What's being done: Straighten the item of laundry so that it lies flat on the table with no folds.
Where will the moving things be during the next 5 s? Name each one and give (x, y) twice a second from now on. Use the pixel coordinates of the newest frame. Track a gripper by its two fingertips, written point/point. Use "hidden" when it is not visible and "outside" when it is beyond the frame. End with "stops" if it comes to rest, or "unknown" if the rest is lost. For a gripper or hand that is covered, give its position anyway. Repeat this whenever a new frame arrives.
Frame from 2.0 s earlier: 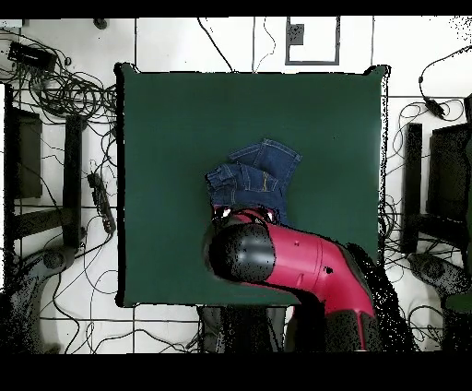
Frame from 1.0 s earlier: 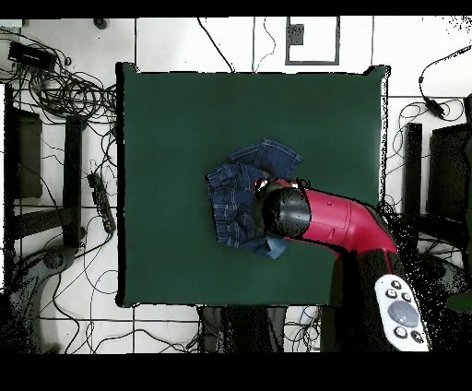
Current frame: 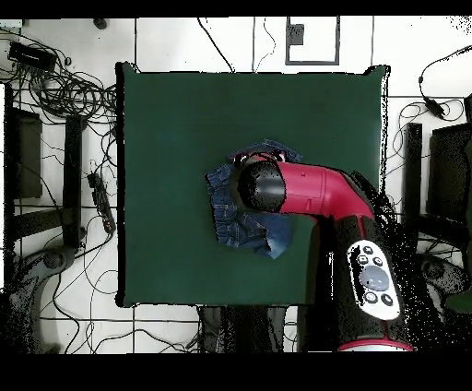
gripper: (255, 156)/(271, 155) (238, 151)/(254, 149) (214, 140)/(229, 137) (201, 131)/(216, 129) (203, 141)/(218, 141) (209, 156)/(223, 156) (210, 167)/(224, 167) (209, 168)/(223, 168) (210, 168)/(223, 168) (208, 172)/(222, 173) (205, 172)/(219, 173)

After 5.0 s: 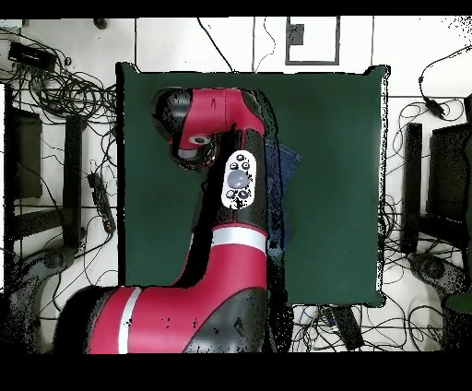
gripper: (205, 172)/(219, 173) (202, 171)/(216, 172) (201, 174)/(216, 175) (200, 173)/(215, 174) (200, 173)/(214, 174) (203, 182)/(216, 182) (203, 185)/(217, 185) (204, 185)/(217, 186) (210, 186)/(210, 186) stops

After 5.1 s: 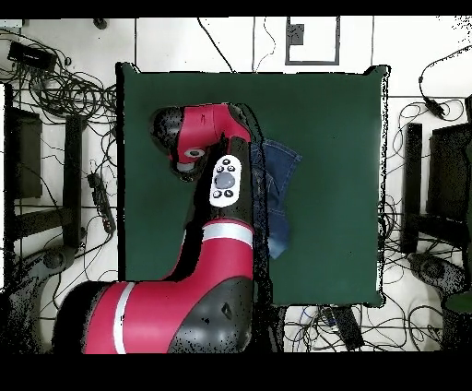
blue denim jeans: (253, 198) (251, 195) (242, 190) (232, 186) (222, 182) (215, 180) (203, 176) (186, 171) (163, 163) (134, 154) (98, 148)
gripper: (212, 186)/(212, 186) (214, 173)/(215, 173) (199, 167)/(199, 167) (176, 163)/(177, 163) (159, 156)/(159, 156) (147, 151)/(147, 151) (132, 149)/(132, 149) (107, 143)/(107, 143) (75, 131)/(75, 131) (32, 122)/(33, 122) outside

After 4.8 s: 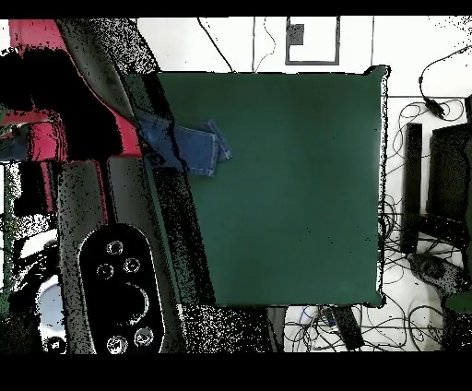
blue denim jeans: (113, 149) (77, 146) (53, 146) (42, 150) (39, 148) (48, 126) (64, 114) (78, 125) (89, 139) (109, 144) (132, 144)
gripper: outside outside outside outside outside outside outside outside (10, 125)/(10, 125) (51, 134)/(51, 134) (108, 137)/(109, 137)

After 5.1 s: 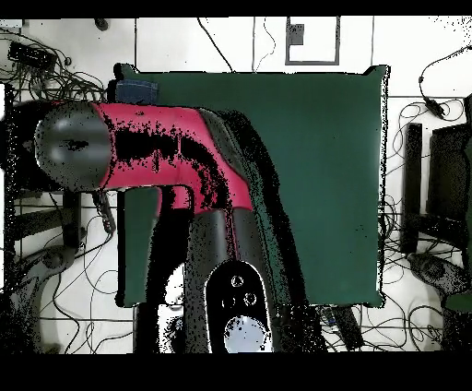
blue denim jeans: (136, 144) (148, 145) (155, 148) (166, 154) (176, 162) (184, 167) (195, 170) (209, 177) (220, 186) (231, 193) (247, 198)
gripper: (125, 140)/(126, 141) (163, 156)/(163, 156) (186, 168)/(187, 168) (221, 175)/(222, 176) (250, 190)/(250, 190) (263, 199)/(263, 199) (282, 201)/(282, 201) (305, 216)/(305, 216) (318, 231)/(318, 231) (339, 234)/(339, 234) (358, 231)/(358, 231)

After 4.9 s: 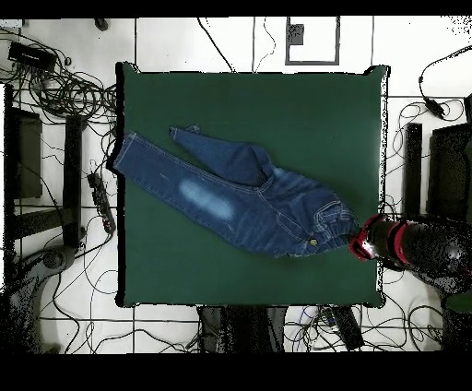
blue denim jeans: (244, 198) (258, 200) (271, 201) (291, 200) (297, 200) (302, 202) (305, 203) (305, 204) (300, 204) stops
gripper: (350, 233)/(351, 233) (368, 227)/(368, 227) (385, 222)/(386, 222) (406, 218)/(406, 218) (412, 218)/(412, 218) (415, 223)/(415, 223) (419, 227)/(419, 226) (422, 227)/(422, 227) (427, 235)/(434, 221) (435, 235)/(442, 221) (440, 230)/(449, 214)

